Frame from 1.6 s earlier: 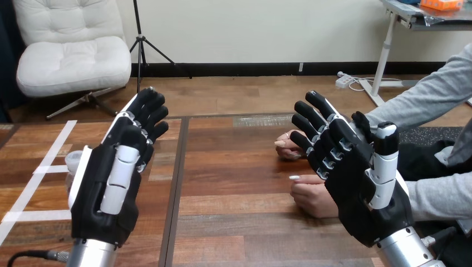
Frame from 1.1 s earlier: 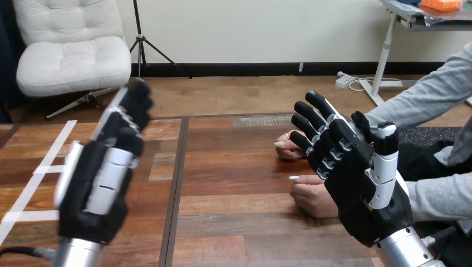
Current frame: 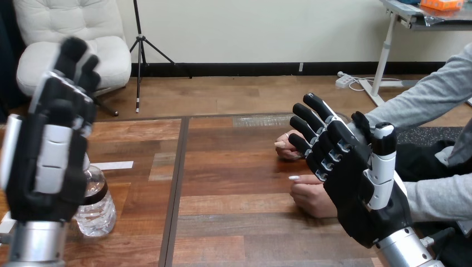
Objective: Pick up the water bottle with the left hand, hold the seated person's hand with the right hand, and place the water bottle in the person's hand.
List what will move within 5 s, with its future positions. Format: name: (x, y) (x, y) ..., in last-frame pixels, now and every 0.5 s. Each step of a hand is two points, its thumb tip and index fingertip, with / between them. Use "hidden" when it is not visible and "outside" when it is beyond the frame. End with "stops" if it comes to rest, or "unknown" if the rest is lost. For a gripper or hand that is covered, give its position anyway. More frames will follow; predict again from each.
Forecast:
left robot hand: (61, 103)/(74, 40) (39, 103)/(48, 44) (17, 103)/(21, 47) (0, 103)/(0, 51) (0, 103)/(0, 54) (2, 101)/(0, 57) (12, 94)/(3, 62) (26, 88)/(14, 67) (37, 93)/(20, 80) (46, 102)/(26, 94) (56, 109)/(32, 101)

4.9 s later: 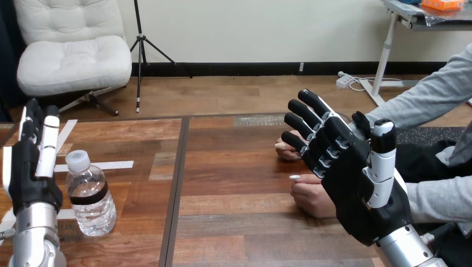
left robot hand: (52, 108)/(32, 100) (68, 115)/(33, 104) (84, 123)/(34, 107) (99, 130)/(35, 109) (107, 136)/(36, 107) (111, 137)/(41, 106) (113, 139)/(46, 107) (116, 145)/(53, 111) (115, 152)/(57, 116) (112, 160)/(57, 123) (111, 164)/(58, 128)

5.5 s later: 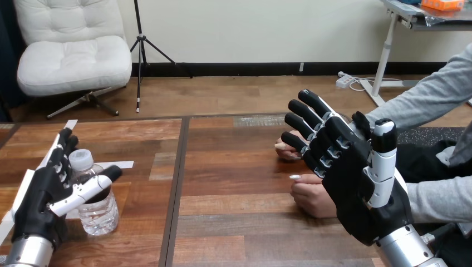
left robot hand: (119, 170)/(66, 130) (122, 181)/(71, 138) (126, 189)/(74, 144) (129, 196)/(77, 151) (131, 201)/(80, 158) (133, 203)/(82, 161) (133, 205)/(86, 166) (128, 199)/(89, 167) (123, 193)/(92, 169) stops

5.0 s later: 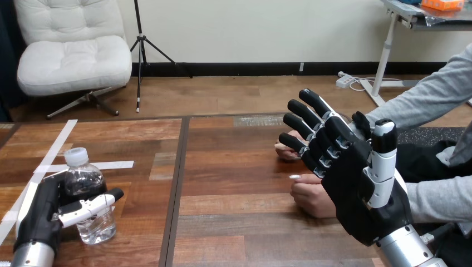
clear water bottle with white cap: (88, 198) (89, 194) (92, 188) (94, 175) (97, 160) (100, 148) stops
left robot hand: (121, 193)/(93, 170) (122, 190)/(92, 165) (125, 185)/(95, 156) (130, 174)/(97, 141) (134, 162)/(100, 125) (139, 153)/(102, 112) (144, 154)/(107, 110) (145, 157)/(112, 114) stops
right robot hand: (385, 123)/(302, 92) (373, 131)/(297, 96) (339, 148)/(285, 113) (324, 160)/(288, 122) (315, 170)/(296, 128) (310, 177)/(305, 131) (316, 170)/(316, 125) (323, 169)/(326, 125) (326, 177)/(331, 135) (327, 180)/(332, 141) (332, 179)/(337, 139)

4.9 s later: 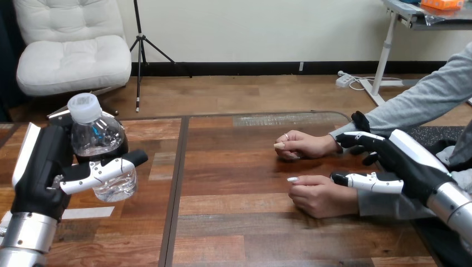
right robot hand: (332, 177)/(336, 138) (332, 185)/(337, 143) (332, 194)/(336, 150) (337, 199)/(341, 154) (345, 202)/(346, 155) (349, 205)/(347, 155) (355, 212)/(346, 157) (356, 213)/(345, 157) (358, 215)/(346, 159) (361, 219)/(350, 164) (367, 224)/(356, 171)

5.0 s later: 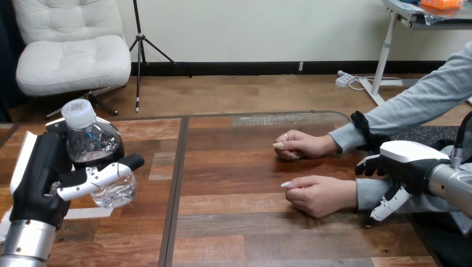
right robot hand: (367, 224)/(356, 171) (361, 223)/(353, 173) (358, 223)/(351, 173) (348, 220)/(345, 172) (344, 219)/(340, 171) (347, 223)/(339, 171) (350, 226)/(340, 171) (350, 225)/(339, 170) (346, 223)/(337, 170) (344, 220)/(337, 169) (342, 217)/(336, 168)
person's left hand: (281, 185)/(288, 197) (281, 185)/(288, 197) (279, 187)/(286, 198) (276, 189)/(284, 199) (274, 191)/(283, 200) (273, 193)/(282, 201) (274, 186)/(280, 196) (272, 178)/(275, 189) (267, 178)/(270, 189) (264, 176)/(265, 187) (261, 173)/(259, 185)

